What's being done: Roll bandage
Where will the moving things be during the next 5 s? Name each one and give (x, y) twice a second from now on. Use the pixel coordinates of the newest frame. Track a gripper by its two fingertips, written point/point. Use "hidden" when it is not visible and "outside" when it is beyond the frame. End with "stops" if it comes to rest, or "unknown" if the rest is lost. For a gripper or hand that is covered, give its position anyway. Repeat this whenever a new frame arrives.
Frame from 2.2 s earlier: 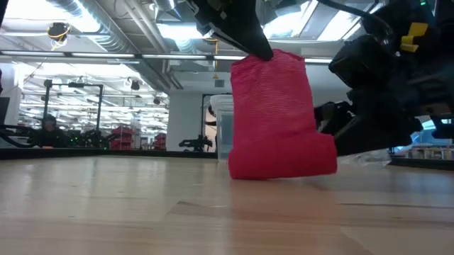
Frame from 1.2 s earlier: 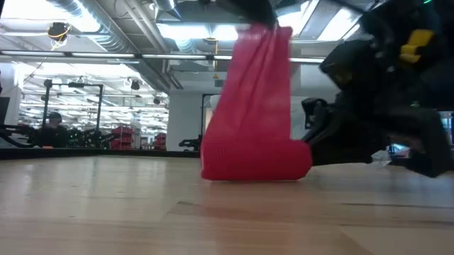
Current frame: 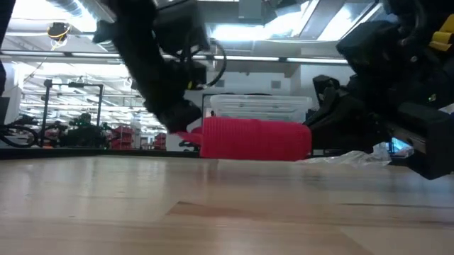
red bandage roll: (252, 139) (242, 93) (244, 58) (259, 52) (278, 61) (280, 57) (281, 56) (280, 60) (277, 60) stops
robot's left gripper: (186, 135)/(186, 135) (164, 159)/(164, 159) (187, 158)/(191, 161) (210, 54)/(211, 44) (212, 7)/outside outside outside outside outside outside outside
robot's right gripper: (290, 144)/(290, 143) (296, 77)/(296, 77) (300, 33)/(300, 33) (306, 2)/(306, 2) (314, 13)/(313, 13) outside outside (322, 11)/(321, 12) (316, 28)/(315, 29) (314, 31)/(313, 31) (321, 14)/(321, 14)

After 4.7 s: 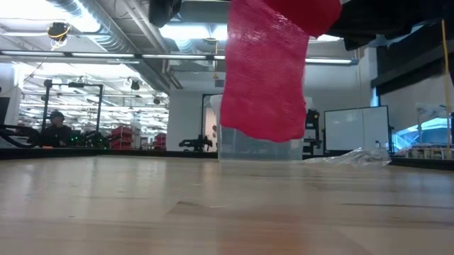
red bandage roll: (272, 58) (277, 62) (275, 66) (318, 31) (341, 5) (321, 14) (367, 4) hidden (236, 6) (234, 7) (245, 3)
robot's left gripper: (244, 1)/outside outside outside outside outside outside outside outside outside outside outside
robot's right gripper: (314, 25)/(314, 25) outside outside/(319, 1) outside/(350, 7) outside outside/(329, 19) (346, 7)/(345, 8) outside outside outside outside

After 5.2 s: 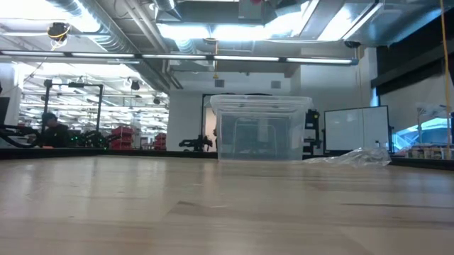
red bandage roll: (254, 1) (300, 5) (347, 9) (360, 8) (364, 6) (318, 7) (310, 6) (310, 7) (309, 7) hidden hidden
robot's right gripper: outside outside (368, 18)/(359, 30) outside outside/(391, 29) outside outside outside outside outside outside

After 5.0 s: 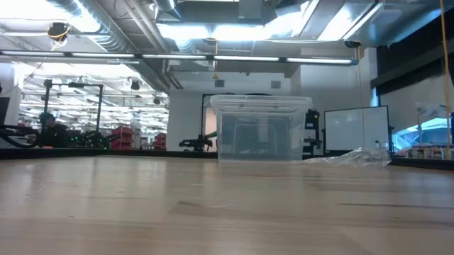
red bandage roll: hidden (282, 2) (326, 3) (326, 3) (314, 3) (315, 4) (309, 3) (300, 2) hidden hidden hidden
robot's right gripper: outside outside outside outside outside/(364, 24) outside/(343, 7) (333, 11)/(328, 16) (314, 25)/(314, 25) outside outside outside

